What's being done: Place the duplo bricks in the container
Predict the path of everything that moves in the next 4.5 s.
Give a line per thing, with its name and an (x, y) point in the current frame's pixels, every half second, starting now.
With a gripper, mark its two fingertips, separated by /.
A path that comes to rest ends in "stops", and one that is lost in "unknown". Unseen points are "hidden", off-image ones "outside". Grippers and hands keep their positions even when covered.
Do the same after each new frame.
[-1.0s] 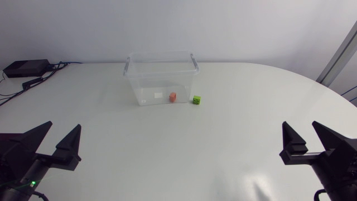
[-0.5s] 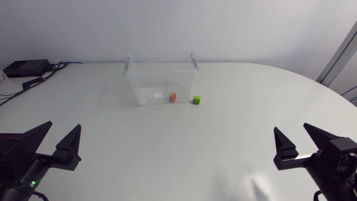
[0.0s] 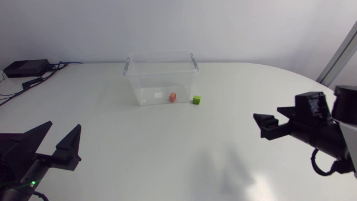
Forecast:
green duplo brick: (196, 100) (196, 100) (196, 100) (197, 100) (197, 98) (206, 93) (206, 78) (183, 82) (175, 85) (172, 87)
robot's right gripper: (251, 118)/(276, 112) (218, 117)/(236, 107) (197, 111)/(211, 101) (193, 104)/(204, 96) (195, 106)/(198, 104) (205, 103)/(209, 101) (205, 64)/(209, 62) (204, 73)/(221, 67) (240, 79)/(263, 71) (257, 108)/(283, 102)

